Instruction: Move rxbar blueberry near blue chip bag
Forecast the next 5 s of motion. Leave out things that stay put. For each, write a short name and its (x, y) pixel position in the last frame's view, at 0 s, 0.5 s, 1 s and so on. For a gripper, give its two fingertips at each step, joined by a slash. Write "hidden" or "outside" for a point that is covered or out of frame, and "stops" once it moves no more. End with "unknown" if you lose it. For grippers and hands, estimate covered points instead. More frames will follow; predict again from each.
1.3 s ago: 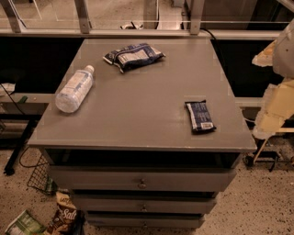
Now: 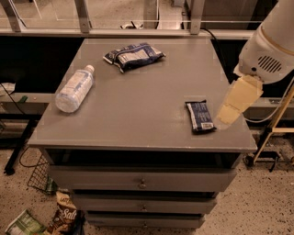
small dark blue rxbar: (200, 117) (200, 117) (200, 117) (200, 117) (200, 117) (200, 117) (200, 117) (201, 117) (196, 110) (189, 99) (181, 90)
robot gripper with yellow fingers: (220, 127)/(235, 72) (191, 127)/(225, 81) (176, 125)/(222, 91) (163, 121)/(223, 103) (161, 119)/(222, 108) (168, 119)/(219, 110) (175, 118)/(216, 112) (185, 117)/(212, 113) (186, 109)/(206, 106) (180, 98)/(199, 95) (172, 90)/(190, 86)

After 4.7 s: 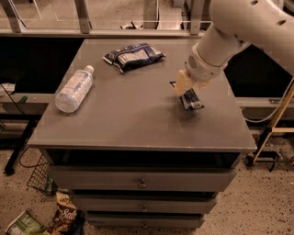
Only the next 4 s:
small dark blue rxbar: (187, 95) (177, 88) (168, 81) (156, 74) (148, 67) (146, 63) (145, 63) (141, 67) (138, 73)
robot gripper with yellow fingers: (178, 95)/(197, 91) (169, 87)/(186, 84) (159, 80)/(176, 76) (147, 73)/(164, 68) (140, 65)/(156, 62) (137, 62)/(154, 58) (136, 62)/(153, 59) (128, 63)/(157, 57) (118, 64)/(162, 57)

